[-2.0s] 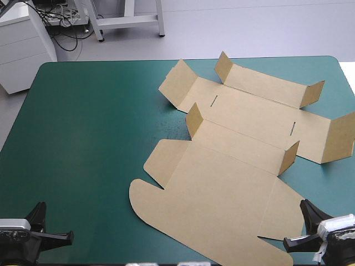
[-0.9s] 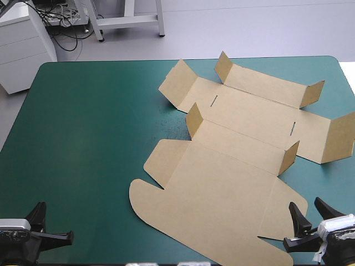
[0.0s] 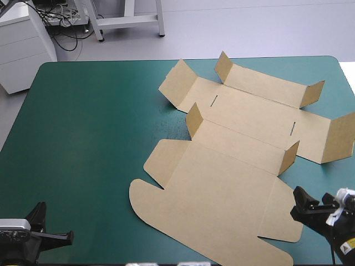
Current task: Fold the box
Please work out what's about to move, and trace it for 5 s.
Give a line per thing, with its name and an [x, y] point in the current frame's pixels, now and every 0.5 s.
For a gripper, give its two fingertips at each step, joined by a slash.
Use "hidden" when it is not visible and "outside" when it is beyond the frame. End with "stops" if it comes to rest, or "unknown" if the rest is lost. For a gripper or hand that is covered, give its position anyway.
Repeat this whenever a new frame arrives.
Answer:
brown cardboard box: [240, 163] [240, 163] [240, 163] [240, 163] [240, 163] [237, 162] [226, 157] [201, 162] [187, 169] stops
right gripper: [298, 188]/[327, 194] [297, 150]/[324, 153] [285, 151]/[312, 156] [276, 151]/[301, 159] [281, 150]/[299, 159] [282, 151]/[289, 154] [268, 119]/[272, 121] [230, 110]/[232, 108] [200, 115]/[200, 112] [192, 118]/[193, 114] [186, 119]/[187, 115]

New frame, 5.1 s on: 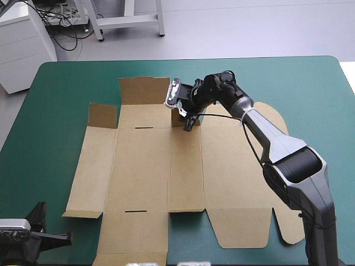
brown cardboard box: [186, 172] [186, 172] [186, 172] [186, 172] [186, 172] [186, 172] [186, 172] [186, 172] [186, 172] [197, 169] [200, 169]
left gripper: [41, 202]/[44, 202] [40, 202]/[44, 202] [38, 202]/[43, 202] [27, 204]/[55, 203] [26, 201]/[57, 199] [28, 184]/[54, 183] [45, 178]/[66, 182] [54, 180]/[75, 186] [67, 188]/[89, 188] [99, 182]/[113, 179] [119, 176]/[123, 174]
right gripper: [186, 120]/[186, 115] [189, 102]/[194, 90] [222, 90]/[235, 84] [256, 115]/[278, 112] [294, 163]/[321, 160] [309, 196]/[338, 193] [312, 211]/[342, 208] [311, 213]/[341, 210] [310, 214]/[340, 211] [309, 212]/[339, 210] [308, 211]/[338, 208]

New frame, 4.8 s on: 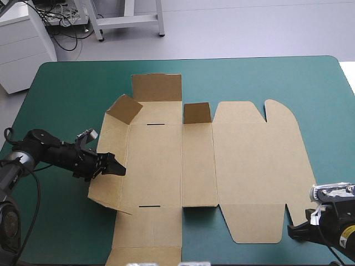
brown cardboard box: [201, 168] [198, 170] [192, 172] [179, 170] [186, 170] [201, 175] [204, 179] [206, 183] stops
left gripper: [121, 175]/[125, 172] [113, 178]/[116, 176] [106, 170]/[109, 170] [114, 132]/[117, 133] [157, 103]/[158, 106] [182, 107]/[183, 111] [184, 113]/[184, 117] [185, 119]/[185, 123] [183, 121]/[183, 125] stops
right gripper: [308, 211]/[338, 208] [308, 211]/[338, 208] [309, 211]/[338, 208] [309, 214]/[339, 211] [310, 216]/[340, 213] [311, 216]/[341, 213] [313, 213]/[343, 211] [317, 210]/[347, 207] [333, 155]/[354, 155] [304, 94]/[328, 94] [297, 96]/[314, 96]

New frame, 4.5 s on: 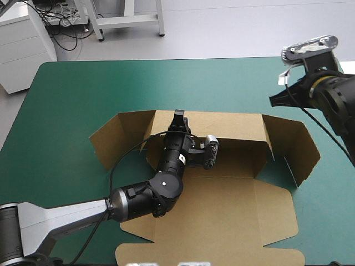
brown cardboard box: [207, 185] [207, 185] [207, 185] [207, 185] [204, 185] [202, 185] stops
right gripper: [302, 91]/[327, 91] [296, 96]/[313, 96] [290, 101]/[299, 102] [285, 109]/[288, 110] [283, 128]/[286, 129] [280, 147]/[283, 147] [273, 157]/[275, 156] [260, 156]/[263, 155] [248, 155]/[250, 154] [243, 149]/[254, 144] [246, 143]/[255, 139]

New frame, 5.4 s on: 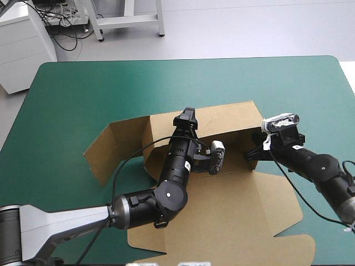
brown cardboard box: [201, 183] [202, 174] [202, 172] [202, 172] [201, 172] [197, 173] [192, 177] [192, 183] [195, 181] [199, 180] [202, 182]
left gripper: [187, 115]/[186, 135] [198, 124]/[197, 143] [204, 135]/[204, 140] [159, 102]/[160, 105] [109, 99]/[109, 103] [81, 104]/[81, 107] [80, 113]/[80, 117] [79, 113]/[79, 116] [79, 113]/[79, 117] [78, 115]/[78, 118] [77, 117]/[77, 120]
right gripper: [250, 138]/[254, 136] [245, 122]/[249, 120] [244, 120]/[248, 118] [244, 120]/[248, 118] [244, 119]/[248, 118] [243, 120]/[247, 119] [244, 126]/[248, 126] [252, 135]/[256, 136] [248, 132]/[252, 131] [240, 120]/[249, 120] [234, 113]/[262, 114]

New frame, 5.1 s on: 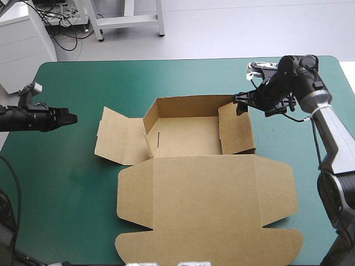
brown cardboard box: [202, 182] [202, 182] [202, 182] [207, 178] [205, 158] [197, 151] [188, 145] [191, 144] [205, 148] [220, 152] [212, 148]
left gripper: [77, 117]/[77, 120] [77, 116]/[77, 120] [77, 116]/[77, 120] [77, 117]/[77, 120] [82, 117]/[82, 120] [95, 115]/[95, 119] [107, 113]/[107, 117] [121, 110]/[121, 114] [136, 106]/[136, 109] [151, 101]/[151, 105] [149, 101]/[149, 105]
right gripper: [238, 115]/[267, 116] [231, 134]/[258, 132] [240, 137]/[254, 133] [250, 128]/[254, 127] [264, 111]/[268, 110] [260, 107]/[264, 106] [256, 102]/[260, 101] [254, 99]/[259, 99] [256, 99]/[260, 98] [257, 98]/[262, 98] [252, 97]/[256, 96]

